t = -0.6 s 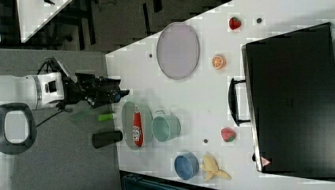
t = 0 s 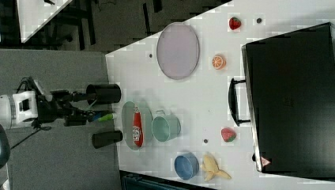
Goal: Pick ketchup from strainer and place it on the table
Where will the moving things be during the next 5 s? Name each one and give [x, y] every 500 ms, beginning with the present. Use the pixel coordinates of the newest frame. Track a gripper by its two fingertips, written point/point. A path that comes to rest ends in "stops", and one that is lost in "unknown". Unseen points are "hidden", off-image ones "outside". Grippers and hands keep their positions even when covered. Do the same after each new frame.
red ketchup bottle: [138, 128] [138, 128] [138, 128] [138, 128] [138, 128] [138, 128] [138, 128] [122, 118] [105, 109] [108, 101] [146, 96]
robot gripper: [96, 97]/[100, 115] [99, 113]/[105, 125] [102, 130]/[109, 135] [109, 138]/[117, 139] [122, 136]/[131, 136] [133, 133]/[142, 134] [135, 134]/[142, 134] [120, 126]/[128, 127] [103, 118]/[112, 118] [106, 111]/[115, 112] [143, 108]/[153, 109]

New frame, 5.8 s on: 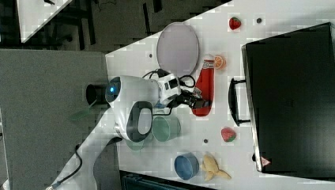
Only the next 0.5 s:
red ketchup bottle: [205, 88] [203, 96]

